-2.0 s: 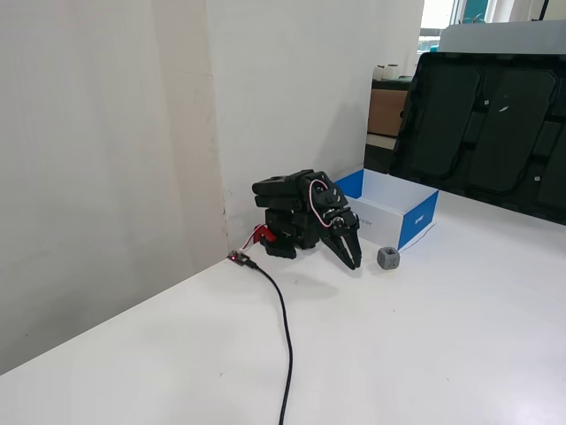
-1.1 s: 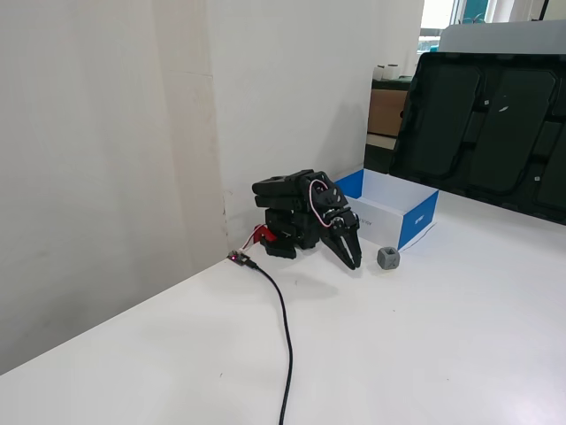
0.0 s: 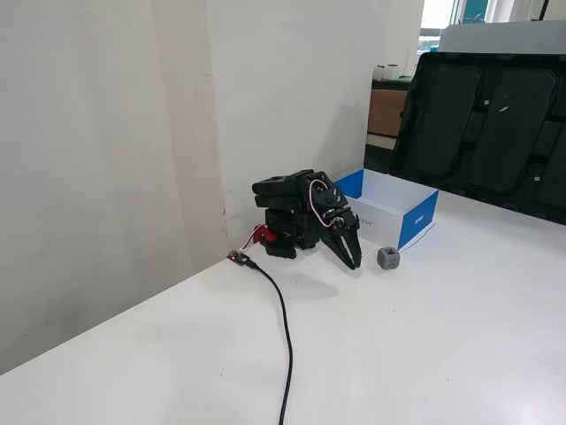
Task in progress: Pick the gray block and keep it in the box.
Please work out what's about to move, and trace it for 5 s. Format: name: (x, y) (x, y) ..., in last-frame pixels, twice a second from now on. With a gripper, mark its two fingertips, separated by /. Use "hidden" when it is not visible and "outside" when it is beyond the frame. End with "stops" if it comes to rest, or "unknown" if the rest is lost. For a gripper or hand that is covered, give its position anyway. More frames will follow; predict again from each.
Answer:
gray block: (388, 259) (388, 259) (388, 259) (388, 259) (388, 259) (388, 259) (388, 259) (388, 259) (387, 259) (382, 259) (394, 246)
gripper: (357, 270)/(357, 270) (359, 268)/(360, 268) (364, 262)/(364, 262) (369, 252)/(370, 252) (369, 250)/(369, 250) (374, 248)/(377, 248) (368, 251)/(391, 247) (368, 254)/(392, 251) (369, 261)/(393, 259) (371, 264)/(383, 263) (381, 256)/(394, 254)

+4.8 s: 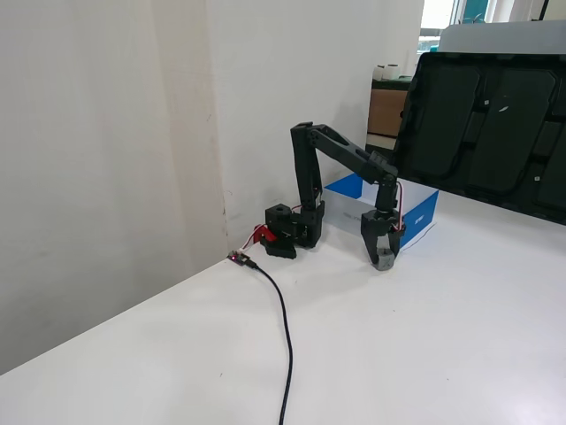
gray block: (384, 259) (409, 227) (394, 195) (382, 190) (378, 211) hidden hidden hidden hidden hidden hidden
gripper: (374, 263)/(386, 262) (398, 234)/(412, 232) (396, 195)/(407, 190) (372, 182)/(379, 176) (373, 184)/(398, 168) (384, 196)/(389, 193) (386, 229)/(389, 228) (372, 245)/(374, 244) (364, 263)/(365, 262) (358, 269)/(358, 269) (355, 271)/(356, 271)

